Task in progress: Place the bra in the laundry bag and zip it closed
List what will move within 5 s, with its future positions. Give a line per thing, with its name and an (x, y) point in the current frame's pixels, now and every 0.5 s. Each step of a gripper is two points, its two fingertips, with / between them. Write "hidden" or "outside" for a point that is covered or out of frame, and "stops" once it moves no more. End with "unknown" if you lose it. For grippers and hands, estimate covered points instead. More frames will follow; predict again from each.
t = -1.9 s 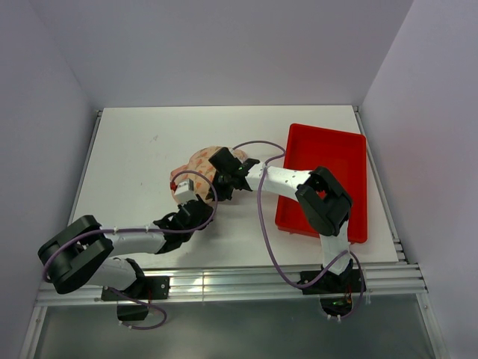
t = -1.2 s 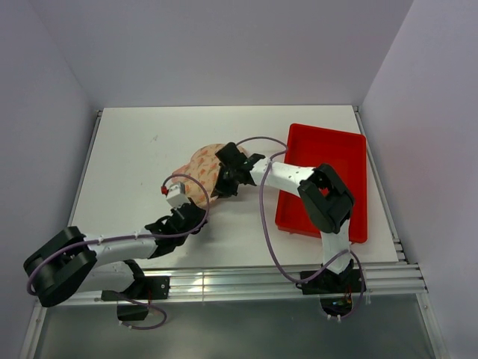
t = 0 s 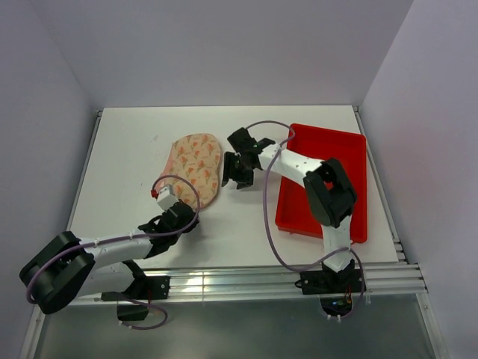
peach patterned laundry bag: (191, 171) (196, 169) (197, 170) (197, 170) (196, 171) (199, 171) (188, 171) (188, 176) (189, 179) stops
robot's left gripper: (196, 214)/(196, 214) (206, 211)/(206, 211) (212, 211)/(212, 211) (213, 212)/(213, 212) (211, 212)/(211, 212) (195, 212)/(195, 212) (187, 206)/(187, 206) (197, 212)/(197, 212) (212, 209)/(212, 209) stops
robot's right gripper: (222, 185)/(236, 188) (217, 204)/(231, 210) (214, 198)/(226, 208) (211, 197)/(221, 207) (215, 201)/(215, 201) (223, 198)/(223, 198) (224, 182)/(226, 183) (226, 184)/(239, 187) (219, 195)/(232, 201) (212, 196)/(224, 204) (216, 201)/(217, 201)

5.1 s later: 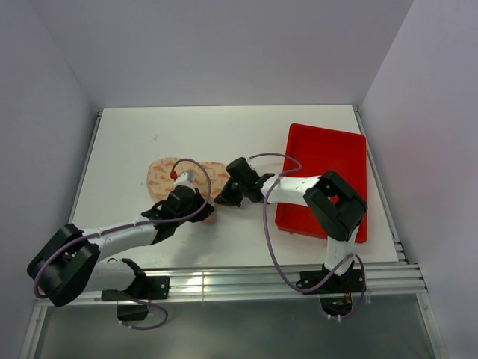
peach patterned laundry bag: (187, 183) (187, 183) (203, 180) (205, 177) (202, 171) (209, 170) (211, 168) (211, 168) (213, 166) (220, 163) (223, 160)
robot's left gripper: (213, 208)/(213, 208) (205, 205)/(205, 205) (196, 210)/(196, 210) (187, 211)/(187, 211) (187, 212)/(187, 212) (207, 205)/(207, 205) (210, 202)/(210, 202) (210, 204)/(210, 204) (197, 209)/(197, 209) (202, 207)/(202, 207) (206, 207)/(206, 207)
robot's right gripper: (217, 200)/(217, 200) (217, 197)/(217, 197) (235, 189)/(235, 189) (244, 178)/(244, 178) (231, 153)/(243, 157) (219, 190)/(232, 196) (208, 195)/(219, 203) (210, 198)/(211, 199) (225, 189)/(225, 189) (222, 187)/(228, 190) (225, 192)/(234, 199)

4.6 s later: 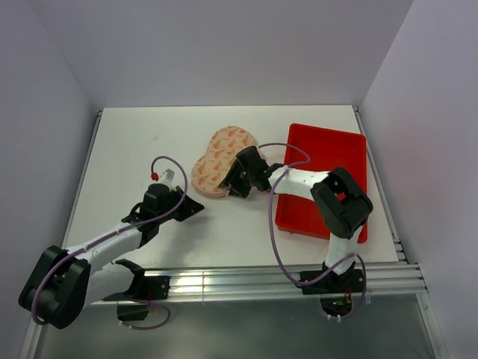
peach patterned laundry bag: (222, 162) (223, 160) (225, 159) (224, 159) (224, 159) (226, 160) (228, 165) (230, 168) (230, 169) (232, 169) (236, 169)
robot's left gripper: (203, 207)/(203, 207) (206, 207)/(206, 207) (210, 208)/(210, 208) (210, 208)/(210, 208) (210, 207)/(210, 207) (220, 213)/(220, 213) (228, 211)/(231, 210) (230, 207)/(236, 207) (232, 206)/(239, 206) (234, 205)/(240, 206) (234, 202)/(240, 203)
robot's right gripper: (220, 186)/(230, 193) (226, 190)/(236, 198) (226, 183)/(237, 191) (229, 176)/(239, 185) (232, 179)/(240, 185) (236, 181)/(236, 181) (234, 186)/(234, 186) (235, 193)/(235, 193) stops

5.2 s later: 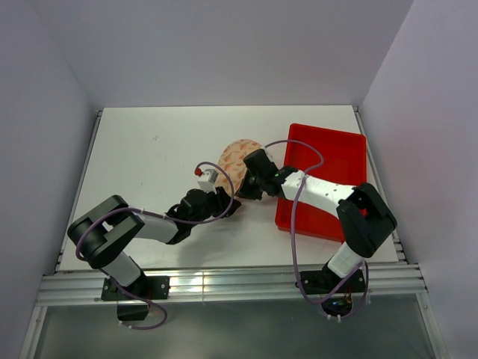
peach patterned laundry bag: (238, 170) (239, 170) (237, 171) (232, 173) (211, 176) (201, 178) (205, 179) (198, 186) stops
robot's left gripper: (235, 201)/(240, 202) (236, 201)/(239, 202) (237, 204)/(237, 204) (229, 210)/(229, 210) (214, 218)/(214, 218) (224, 216)/(224, 216) (240, 212)/(240, 212) (238, 216)/(238, 216) (229, 217)/(229, 217) (220, 216)/(220, 216) (218, 213)/(218, 213)
robot's right gripper: (237, 195)/(237, 195) (237, 197)/(237, 197) (238, 199)/(238, 199) (244, 197)/(244, 197) (237, 185)/(237, 185) (233, 184)/(248, 186) (232, 198)/(246, 203) (235, 202)/(235, 202) (233, 199)/(233, 199) (233, 196)/(233, 196) (233, 194)/(233, 194)

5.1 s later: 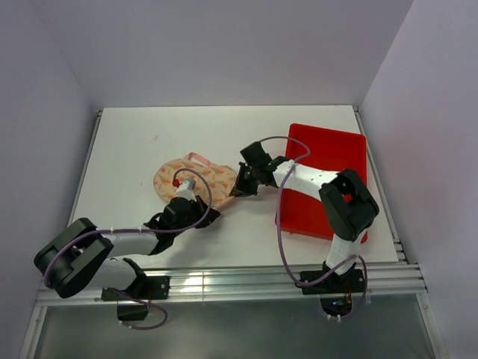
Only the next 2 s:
peach patterned laundry bag: (195, 183) (201, 181) (205, 180) stops
robot's left gripper: (218, 213)/(218, 213) (203, 218)/(215, 216) (193, 184)/(210, 182) (171, 179)/(195, 177) (167, 181)/(191, 180)
robot's right gripper: (233, 194)/(233, 194) (233, 182)/(243, 185) (234, 163)/(254, 169) (278, 168)/(301, 174) (288, 175)/(311, 180)

